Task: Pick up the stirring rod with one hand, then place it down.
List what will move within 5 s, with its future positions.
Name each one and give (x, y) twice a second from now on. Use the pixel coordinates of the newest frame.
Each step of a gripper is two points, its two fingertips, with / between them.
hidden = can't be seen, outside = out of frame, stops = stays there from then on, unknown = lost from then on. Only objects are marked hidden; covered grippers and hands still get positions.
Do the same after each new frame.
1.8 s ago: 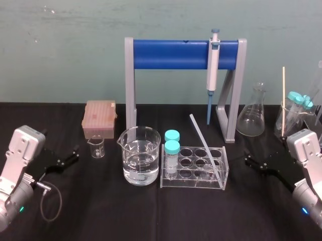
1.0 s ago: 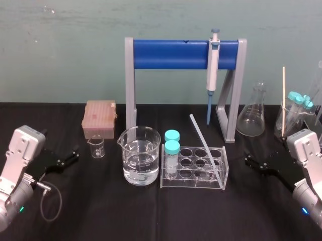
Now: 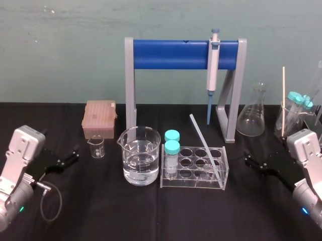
white stirring rod: (207, 151) (207, 151) (207, 151) (207, 151) (207, 151) (207, 151) (207, 151) (207, 151) (207, 138) (207, 113) (209, 97)
robot's right gripper: (244, 150)/(272, 136) (238, 140)/(265, 125) (206, 125)/(230, 107) (188, 129)/(209, 113) (182, 140)/(201, 125) (182, 140)/(201, 125) (184, 137)/(198, 126) (190, 133)/(195, 130) (193, 131)/(194, 130) (195, 84)/(197, 82) (204, 81)/(206, 79)

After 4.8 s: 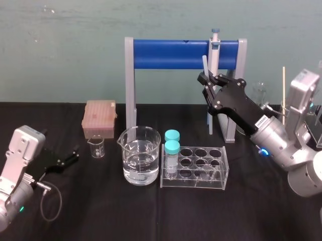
white stirring rod: (208, 95) (212, 100) (216, 106) (218, 109) (218, 109) (218, 109) (218, 109) (218, 109) (218, 109) (219, 112) (220, 116)
robot's right gripper: (199, 76)/(202, 74) (209, 89)/(212, 88) (210, 90)/(213, 88) (210, 90)/(212, 88) (210, 89)/(212, 88) (210, 89)/(212, 88) (210, 89)/(212, 88) (210, 89)/(212, 88) (210, 89)/(212, 88) (210, 89)/(212, 88) (211, 98)/(213, 96)

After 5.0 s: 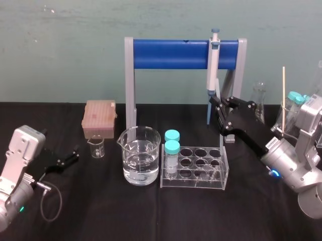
white stirring rod: (220, 116) (216, 124) (213, 131) (210, 140) (209, 144) (209, 145) (208, 148) (207, 151) stops
robot's right gripper: (211, 98)/(213, 96) (210, 106)/(212, 104) (204, 111)/(206, 110) (201, 121)/(203, 119) (199, 127)/(201, 125) (199, 127)/(201, 125) (194, 129)/(204, 120) (189, 132)/(208, 117) (217, 88)/(243, 76) (232, 128)/(257, 123) (229, 139)/(253, 135)

